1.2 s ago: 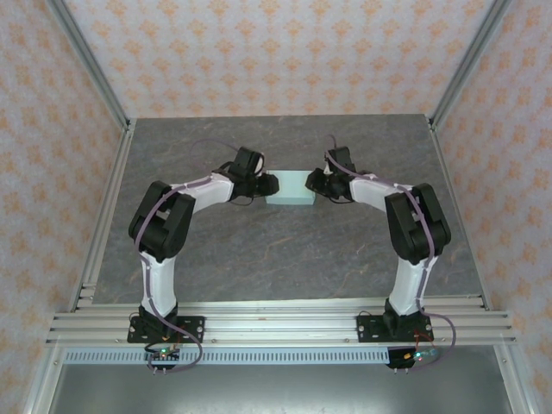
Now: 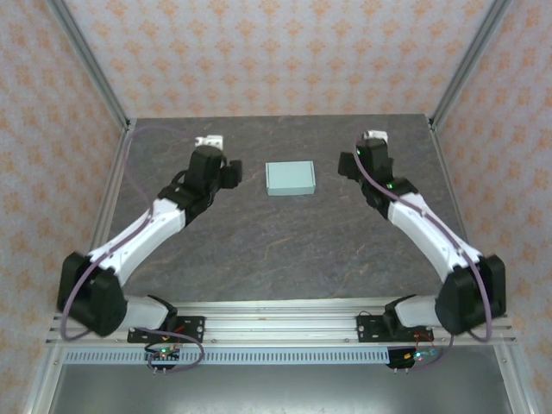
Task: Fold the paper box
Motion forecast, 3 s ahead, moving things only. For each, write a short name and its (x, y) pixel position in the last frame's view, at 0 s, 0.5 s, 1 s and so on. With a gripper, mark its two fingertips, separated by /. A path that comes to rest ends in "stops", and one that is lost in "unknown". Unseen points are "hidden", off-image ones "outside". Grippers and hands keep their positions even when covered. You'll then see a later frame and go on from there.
robot's left gripper: (210, 163)/(235, 163) (146, 195)/(179, 186) (165, 196)/(196, 193) stops
robot's right gripper: (349, 157)/(376, 161) (377, 192)/(408, 199) (376, 189)/(406, 196) stops

